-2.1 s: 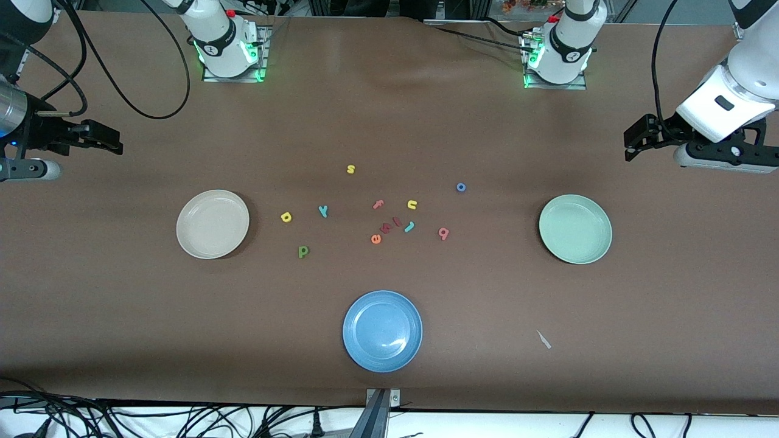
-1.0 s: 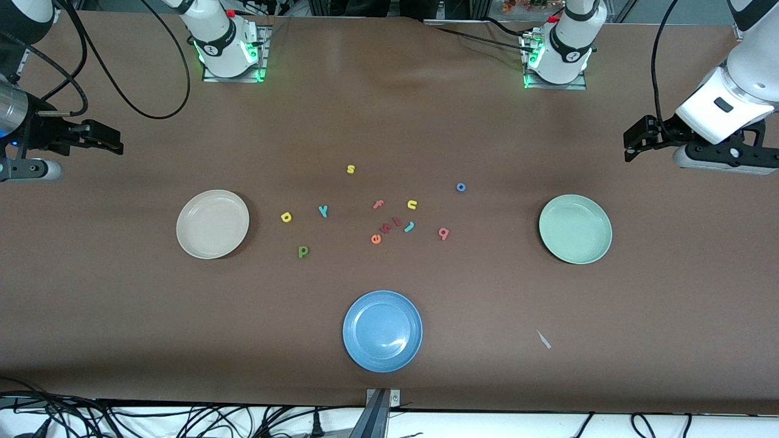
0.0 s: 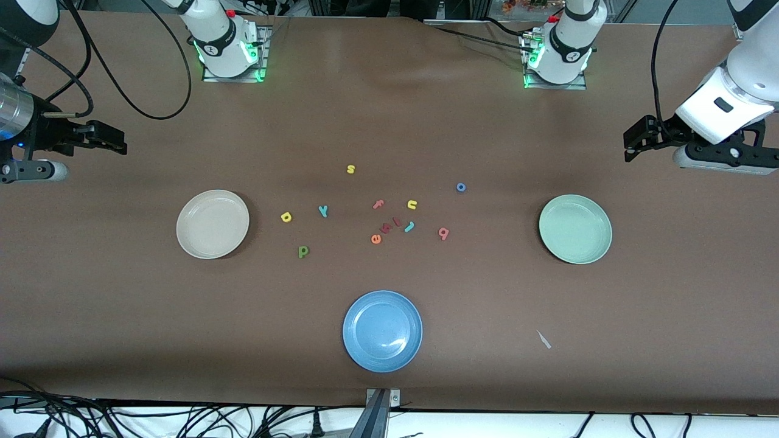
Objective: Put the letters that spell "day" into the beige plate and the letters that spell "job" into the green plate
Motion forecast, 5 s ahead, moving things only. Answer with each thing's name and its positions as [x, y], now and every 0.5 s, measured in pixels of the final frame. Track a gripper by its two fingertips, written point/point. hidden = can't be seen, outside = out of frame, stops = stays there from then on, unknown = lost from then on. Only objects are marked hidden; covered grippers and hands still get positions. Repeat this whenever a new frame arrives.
robot's left gripper: [628, 156]/[679, 161] [628, 156]/[679, 161] [628, 156]/[679, 161] [627, 158]/[677, 163] [602, 165]/[649, 173] [573, 172]/[617, 182] [525, 189]/[564, 202] [490, 210]/[525, 223] [463, 221]/[496, 232] [440, 219]/[469, 229] [439, 220]/[460, 227]
robot's right gripper: [75, 152]/[124, 150] [75, 152]/[124, 150] [86, 154]/[134, 151] [114, 166]/[160, 160] [145, 176]/[189, 168] [172, 178]/[214, 167] [208, 195]/[246, 183] [237, 192]/[275, 189] [262, 196]/[298, 195] [283, 194]/[317, 192] [298, 208]/[330, 205]

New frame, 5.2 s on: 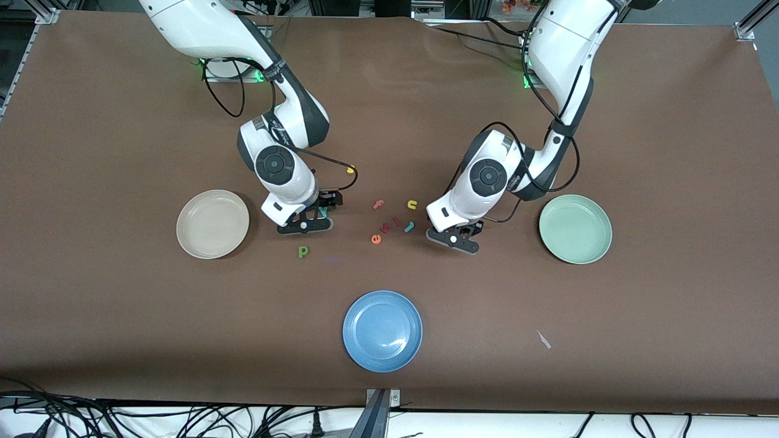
robot's left gripper: [438, 222]/[459, 229] [437, 227]/[456, 234] [442, 230]/[450, 233] [443, 231]/[451, 234] [449, 228]/[458, 231] [483, 225]/[492, 228] [542, 227]/[552, 231] [589, 227]/[597, 232] [579, 225]/[587, 229] [573, 226]/[581, 230] [570, 227]/[578, 231]
robot's right gripper: [300, 210]/[332, 206] [303, 213]/[334, 209] [301, 213]/[331, 208] [303, 212]/[330, 207] [309, 210]/[331, 206] [312, 212]/[328, 209] [314, 211]/[325, 209] [316, 211]/[324, 210] [315, 211]/[323, 210] [302, 219]/[311, 218] [263, 231]/[273, 230]

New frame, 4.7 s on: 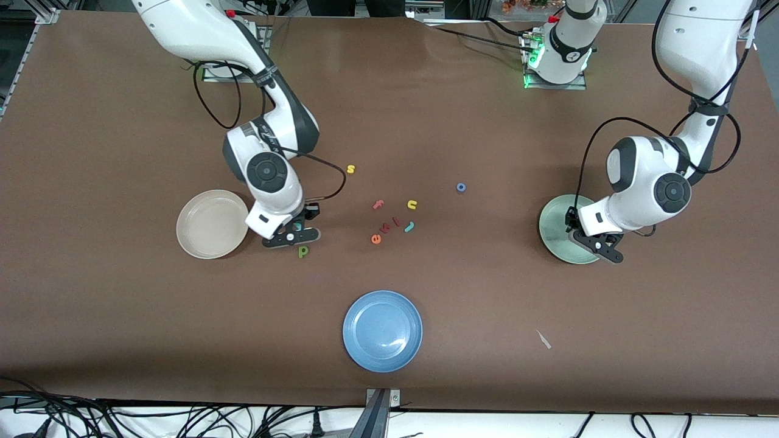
robot's left gripper: [572, 227]/[579, 231] [570, 227]/[578, 231] [565, 223]/[585, 234] [563, 221]/[591, 236] [568, 220]/[597, 237] [560, 201]/[591, 219] [514, 185]/[547, 197] [469, 173]/[501, 179] [449, 172]/[479, 176] [449, 174]/[478, 178] [450, 176]/[472, 181]
robot's right gripper: [290, 224]/[299, 222] [250, 233]/[260, 231] [218, 231]/[228, 229] [200, 232]/[210, 229] [194, 230]/[226, 222] [216, 230]/[249, 222] [248, 229]/[280, 228] [266, 233]/[298, 235] [274, 240]/[305, 245] [280, 243]/[311, 248] [281, 248]/[311, 252]

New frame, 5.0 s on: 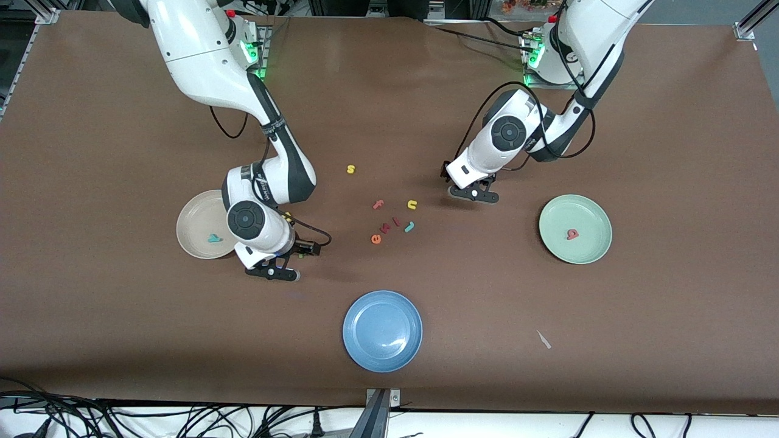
robot's left gripper: [449, 176]/[472, 180] [453, 179]/[471, 182] [456, 181]/[471, 184] [459, 182]/[470, 184] [461, 183]/[469, 185] [466, 184]/[475, 185] [495, 191]/[504, 192] [535, 206]/[545, 208] [569, 219]/[578, 222] [568, 215]/[577, 218] [554, 210]/[568, 216]
robot's right gripper: [281, 248]/[311, 252] [287, 248]/[312, 252] [291, 249]/[310, 252] [293, 250]/[308, 252] [294, 250]/[307, 252] [296, 250]/[305, 252] [298, 251]/[307, 252] [286, 250]/[296, 251] [243, 246]/[254, 245] [213, 230]/[223, 228] [206, 222]/[216, 220]

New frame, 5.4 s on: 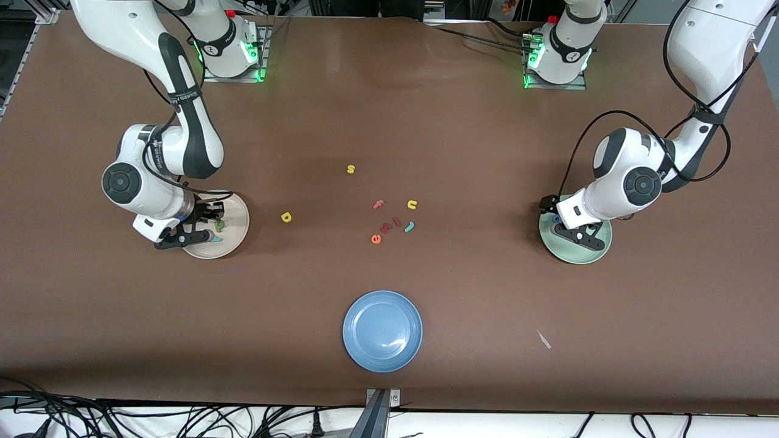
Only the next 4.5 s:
robot's left gripper: [546, 208]/[576, 219] [523, 203]/[555, 216] [474, 195]/[506, 212] [432, 200]/[461, 219] [411, 203]/[430, 216] [408, 213]/[424, 224] [407, 215]/[420, 225] [406, 217]/[419, 226] [410, 223]/[413, 225] [413, 230]/[417, 232]
robot's right gripper: [206, 221]/[217, 218] [195, 221]/[226, 215] [222, 215]/[253, 213] [247, 212]/[278, 211] [258, 215]/[288, 213] [267, 215]/[297, 212] [269, 216]/[298, 215] [272, 216]/[299, 215] stops

